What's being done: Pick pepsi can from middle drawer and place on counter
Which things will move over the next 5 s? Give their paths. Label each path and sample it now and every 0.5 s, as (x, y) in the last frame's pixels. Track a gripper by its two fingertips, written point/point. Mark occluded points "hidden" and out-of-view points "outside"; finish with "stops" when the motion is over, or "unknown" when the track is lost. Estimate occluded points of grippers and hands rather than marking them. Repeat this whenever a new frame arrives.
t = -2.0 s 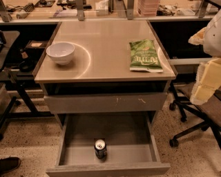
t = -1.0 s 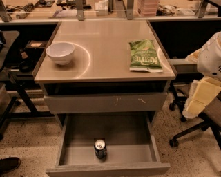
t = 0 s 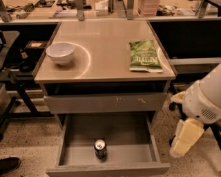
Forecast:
robot gripper with yellow fingers: (173, 155)/(171, 99) (166, 168)/(164, 113) (156, 175)/(157, 122) (139, 170)/(146, 125) (131, 169)/(140, 128) (127, 170)/(137, 132) (122, 173)/(133, 137) (116, 168)/(128, 135) (112, 162)/(124, 133) (111, 163)/(123, 134) (108, 160)/(121, 131)

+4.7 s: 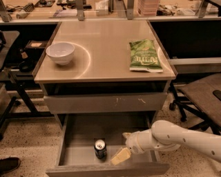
robot gripper with yellow fingers: (110, 164)/(123, 134) (107, 159)/(120, 130) (105, 158)/(118, 129) (102, 158)/(116, 129) (100, 158)/(114, 129) (99, 158)/(112, 129) (96, 158)/(109, 129) (94, 158)/(106, 130) (90, 160)/(105, 133) (90, 159)/(103, 134) (90, 152)/(97, 139)

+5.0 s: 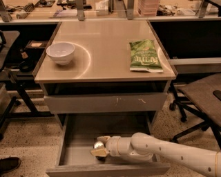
dark blue pepsi can: (100, 151) (100, 151) (100, 151) (99, 149) (97, 145) (97, 140) (97, 134) (98, 135) (100, 136) (100, 132) (99, 130)
robot gripper with yellow fingers: (90, 152)/(97, 139) (91, 150)/(97, 139) (92, 150)/(96, 139) (90, 148)/(96, 138) (87, 143)/(93, 133) (86, 137)/(92, 128) (85, 131)/(92, 123) (86, 131)/(93, 123) (88, 131)/(96, 123) (87, 127)/(95, 119) (87, 125)/(95, 118)

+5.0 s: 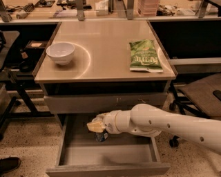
dark blue pepsi can: (99, 130) (99, 121) (98, 112) (98, 104) (98, 98) (99, 92) (100, 85) (101, 71) (102, 62) (101, 57) (101, 53)
robot gripper with yellow fingers: (87, 125)/(95, 118) (85, 116)/(93, 109) (83, 106)/(91, 99) (81, 98)/(89, 91) (81, 92)/(89, 85) (81, 86)/(89, 79) (82, 78)/(90, 71) (83, 64)/(91, 58) (84, 54)/(92, 48) (84, 49)/(92, 43) (86, 43)/(94, 37)

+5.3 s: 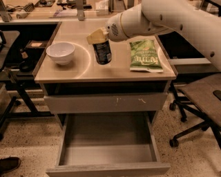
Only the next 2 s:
dark blue pepsi can: (102, 49) (100, 49) (100, 52) (101, 54) (100, 54)
robot gripper with yellow fingers: (87, 39)/(95, 34) (87, 39)/(94, 34) (88, 42)/(96, 36) (90, 43)/(97, 38) (89, 44)/(97, 38)

